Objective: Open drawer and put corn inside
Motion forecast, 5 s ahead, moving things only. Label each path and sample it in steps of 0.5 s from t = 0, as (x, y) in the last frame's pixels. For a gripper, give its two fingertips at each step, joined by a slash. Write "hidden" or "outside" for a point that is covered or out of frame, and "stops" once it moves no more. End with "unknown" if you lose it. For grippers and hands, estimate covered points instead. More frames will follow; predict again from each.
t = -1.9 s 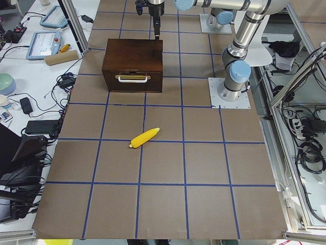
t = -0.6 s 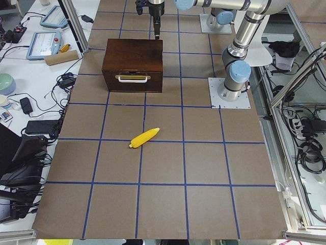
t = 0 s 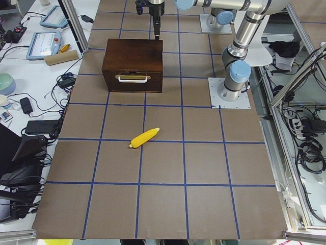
robot's left gripper: (157, 40)/(157, 29) (156, 40)/(155, 29) (153, 59)/(152, 47) (148, 81)/(146, 68) (143, 96)/(142, 82) (138, 105)/(137, 92) (135, 103)/(133, 89) (131, 96)/(131, 82) stops

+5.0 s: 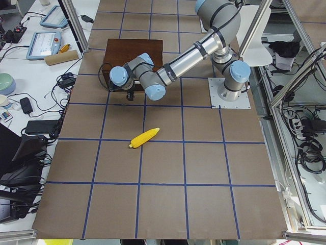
wooden drawer with white handle: (133, 73) (133, 73) (133, 73) (133, 75) (132, 78) (132, 80) (132, 83) (132, 84) (132, 86) stops
robot's left gripper: (133, 96)/(134, 82) (133, 97)/(134, 83) (133, 98)/(133, 84) (134, 100)/(134, 86) (135, 106)/(135, 91) (137, 110)/(136, 95) (137, 112)/(137, 98) (138, 115)/(137, 101) (138, 116)/(137, 101) (139, 116)/(137, 102) (138, 114)/(137, 99)

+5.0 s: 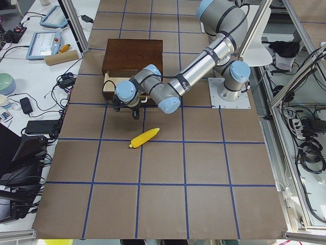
yellow corn cob: (145, 138) (145, 138) (145, 138) (145, 138) (145, 138) (145, 138) (145, 138) (144, 138) (146, 139) (146, 136) (146, 130)
robot's left gripper: (138, 114)/(137, 99) (140, 109)/(139, 94) (143, 114)/(143, 99) (141, 133)/(141, 118) (141, 142)/(141, 127) (140, 146)/(141, 132) (141, 147)/(141, 133) (141, 147)/(142, 135) (142, 144)/(142, 141) (142, 143)/(142, 142) (141, 141)/(141, 141)

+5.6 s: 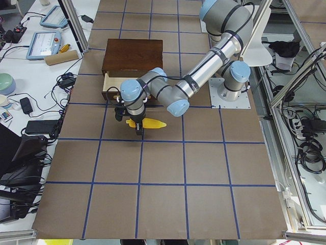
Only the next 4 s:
yellow corn cob: (146, 124) (143, 107) (141, 90) (138, 74) (138, 73) (136, 76) (135, 81) (134, 85) (134, 85)
robot's left gripper: (141, 124)/(141, 124) (138, 99)/(138, 99) (134, 80)/(134, 80) (133, 78)/(133, 78) (133, 81)/(133, 76) (132, 83)/(134, 71) (133, 79)/(135, 67) (145, 60)/(146, 48) (150, 48)/(150, 37)

